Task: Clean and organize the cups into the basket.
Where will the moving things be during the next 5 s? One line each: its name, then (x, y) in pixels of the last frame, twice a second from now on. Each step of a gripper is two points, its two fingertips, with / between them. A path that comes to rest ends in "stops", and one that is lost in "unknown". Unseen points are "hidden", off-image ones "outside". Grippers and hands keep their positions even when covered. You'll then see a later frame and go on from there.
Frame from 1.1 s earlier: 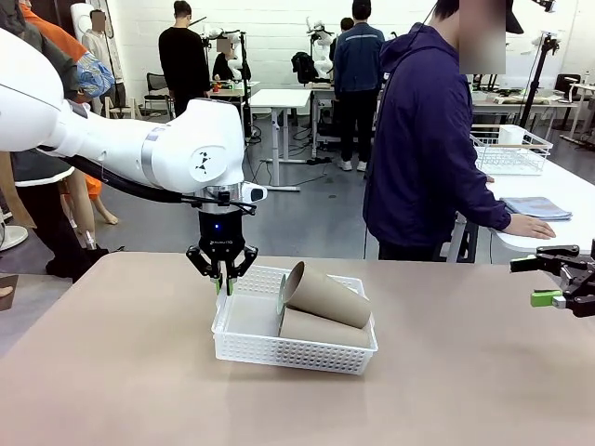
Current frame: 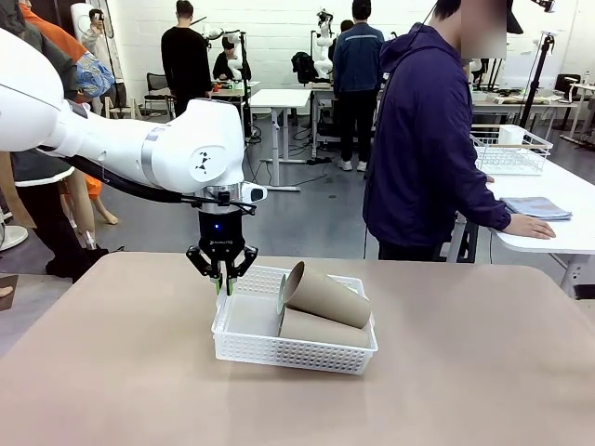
white plastic basket: (294, 322) (294, 322) (294, 322) (294, 322) (283, 322) (232, 319) (150, 318) (123, 319) (120, 319) stops
beige cup: (324, 295) (324, 295) (324, 295) (324, 295) (315, 295) (265, 292) (185, 291) (158, 292) (153, 292) stops
beige cup: (322, 335) (322, 335) (322, 335) (322, 335) (311, 335) (259, 331) (174, 330) (144, 331) (139, 331) stops
light green cup: (317, 301) (317, 301) (317, 301) (317, 301) (308, 300) (262, 297) (187, 296) (162, 296) (157, 296) stops
robot's left gripper: (228, 294)/(221, 294) (228, 294)/(221, 294) (228, 294)/(221, 294) (228, 294)/(221, 294) (228, 294)/(221, 294) (163, 297)/(156, 296) (83, 303)/(76, 302) (53, 298)/(46, 297) (66, 296)/(46, 295) (77, 291)/(36, 289) (86, 285)/(39, 283)
robot's right gripper: (574, 292)/outside outside outside stops

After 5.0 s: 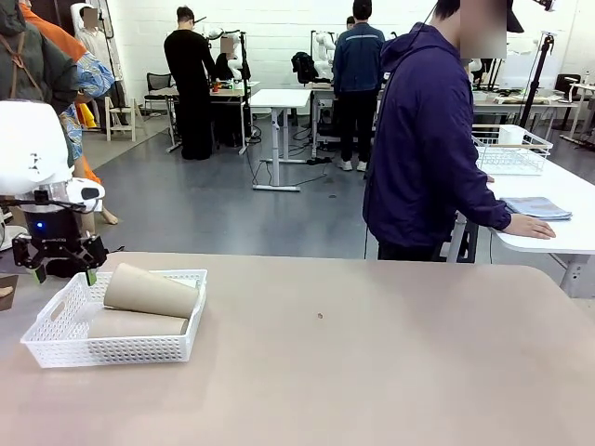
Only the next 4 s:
robot's left gripper: (86, 285)/(39, 283) (64, 273)/(4, 274) (61, 277)/outside (58, 268)/outside outside outside outside stops

